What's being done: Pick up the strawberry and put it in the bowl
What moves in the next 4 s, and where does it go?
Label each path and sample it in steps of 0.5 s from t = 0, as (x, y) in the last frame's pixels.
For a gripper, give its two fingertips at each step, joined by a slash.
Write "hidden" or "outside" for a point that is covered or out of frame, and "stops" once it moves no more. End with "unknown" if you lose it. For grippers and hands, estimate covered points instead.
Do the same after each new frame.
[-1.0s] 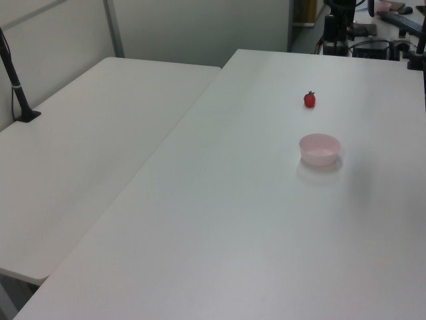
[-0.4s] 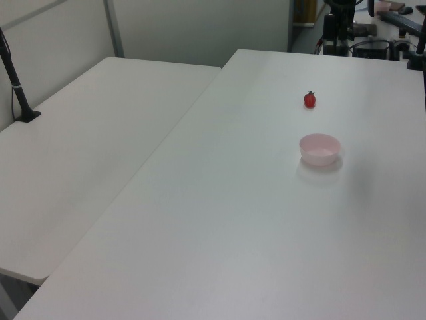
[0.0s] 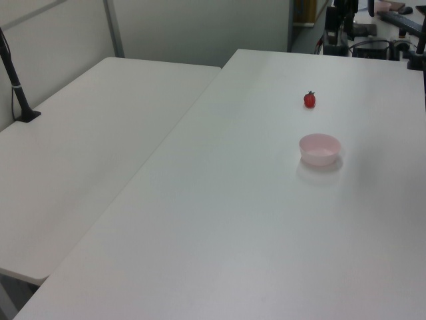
red strawberry: (310, 100) (310, 100) (310, 100) (310, 100) (310, 100) (310, 101) (305, 104) (317, 125) (321, 153)
gripper: (347, 33)/(334, 45) (335, 44)/(318, 54) (320, 77)/(301, 85) (316, 94)/(298, 99) (317, 96)/(303, 101) (314, 100)/(305, 104) (305, 102)/(298, 108) (316, 124)/(311, 132) (324, 119)/(316, 135)

